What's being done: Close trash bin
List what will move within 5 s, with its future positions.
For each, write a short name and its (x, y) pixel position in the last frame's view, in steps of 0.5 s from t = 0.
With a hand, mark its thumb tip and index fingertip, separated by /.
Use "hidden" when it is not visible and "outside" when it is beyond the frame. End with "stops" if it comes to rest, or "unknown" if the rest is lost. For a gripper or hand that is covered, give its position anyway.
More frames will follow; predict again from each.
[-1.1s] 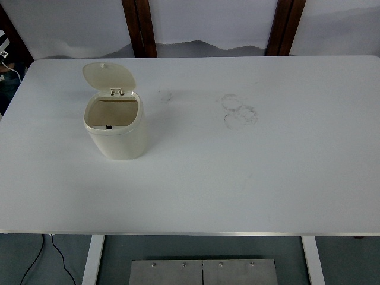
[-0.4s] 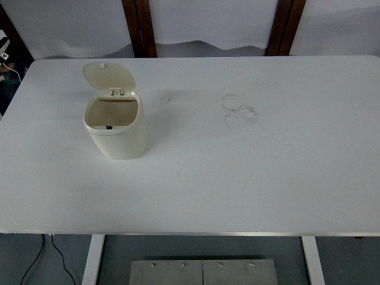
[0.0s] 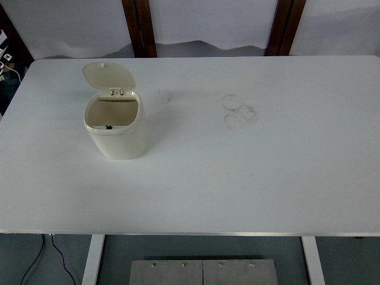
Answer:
black and white robot hand: outside outside (10, 36)/(12, 38) (50, 18)/(46, 16) (90, 27)/(83, 12) (118, 46)/(115, 18) (119, 84)/(122, 54) (118, 106)/(129, 72) (113, 117)/(126, 84) (113, 124)/(126, 91) (112, 128)/(125, 95)

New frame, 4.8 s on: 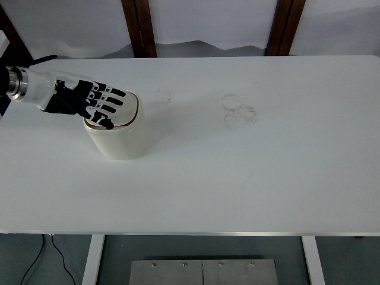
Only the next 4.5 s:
black and white robot hand: (113, 127)/(125, 95) (112, 128)/(124, 96) (110, 130)/(123, 98) (109, 131)/(121, 99) (109, 127)/(119, 95) (108, 79)/(119, 43) outside outside outside outside

